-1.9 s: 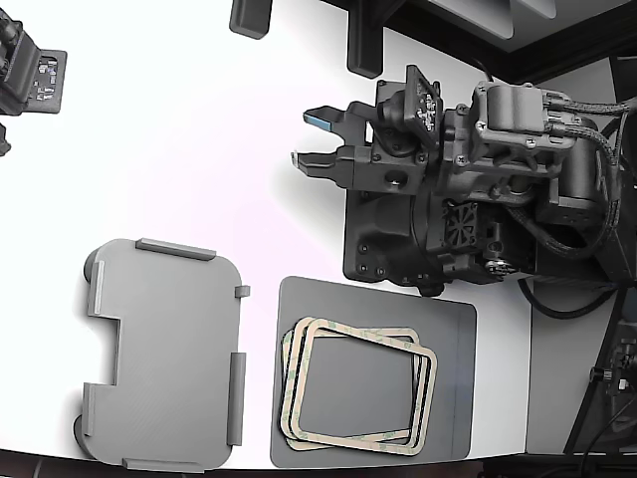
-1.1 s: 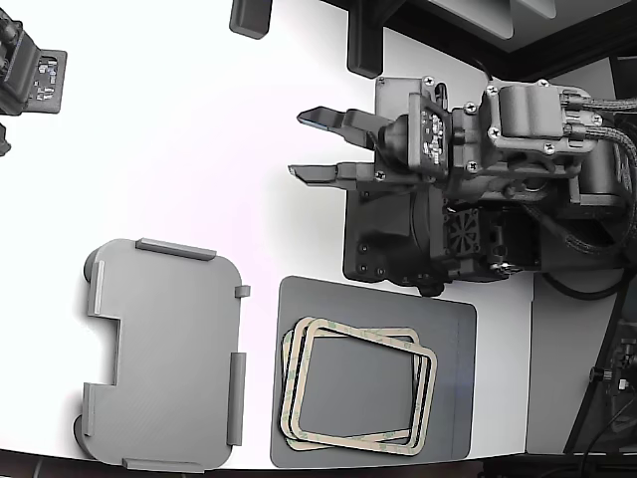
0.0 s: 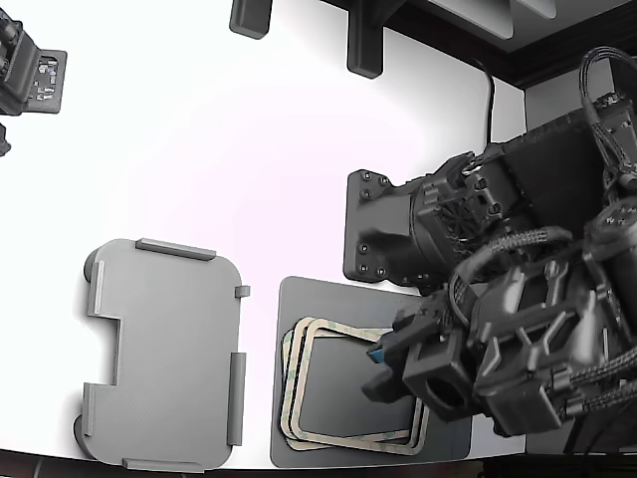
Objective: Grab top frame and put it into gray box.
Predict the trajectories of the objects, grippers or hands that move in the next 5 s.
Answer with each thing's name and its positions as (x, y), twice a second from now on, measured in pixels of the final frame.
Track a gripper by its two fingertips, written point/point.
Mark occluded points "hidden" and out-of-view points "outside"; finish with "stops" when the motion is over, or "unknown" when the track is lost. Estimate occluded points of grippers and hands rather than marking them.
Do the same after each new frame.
beige rectangular frame: (363, 388) (363, 388) (363, 388) (363, 388) (363, 388) (363, 388) (363, 388) (363, 388) (363, 388) (360, 390) (377, 391)
black robot gripper: (367, 353)/(362, 389) (381, 378)/(379, 418) (384, 399)/(379, 437) (383, 418)/(380, 455) (389, 436)/(387, 470) (386, 436)/(383, 468) (385, 437)/(382, 464) (381, 436)/(378, 459) (379, 437)/(377, 457) (376, 442)/(376, 454) (389, 446)/(388, 459)

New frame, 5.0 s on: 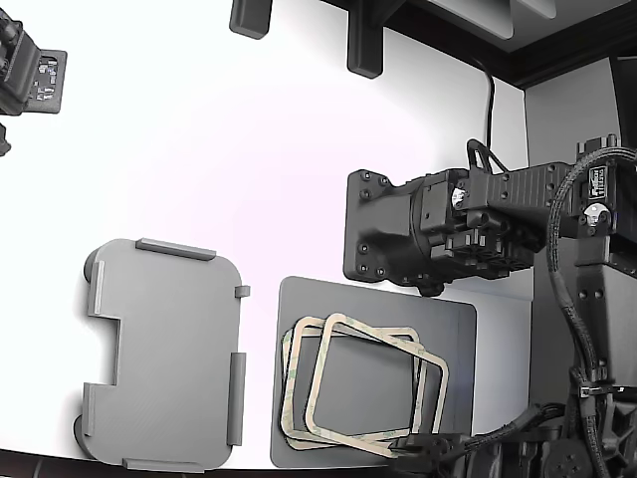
beige rectangular frame: (377, 391) (385, 428) (344, 448) (253, 401) (194, 366) (176, 363) (174, 360) stops
black robot gripper: (389, 446)/(388, 459) (367, 444)/(366, 454) (334, 398)/(333, 408) (287, 339)/(286, 348) (246, 328)/(247, 336) (231, 330)/(232, 338) (228, 329)/(229, 337) (227, 327)/(228, 335) stops

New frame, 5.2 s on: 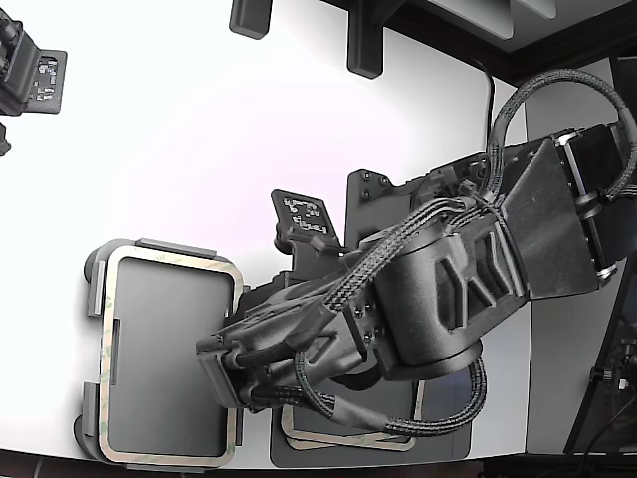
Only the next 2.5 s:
black robot gripper: (224, 325)/(225, 333) (222, 323)/(224, 332) (218, 323)/(224, 332) (202, 294)/(209, 304) (211, 215)/(212, 234) (288, 125)/(277, 163)

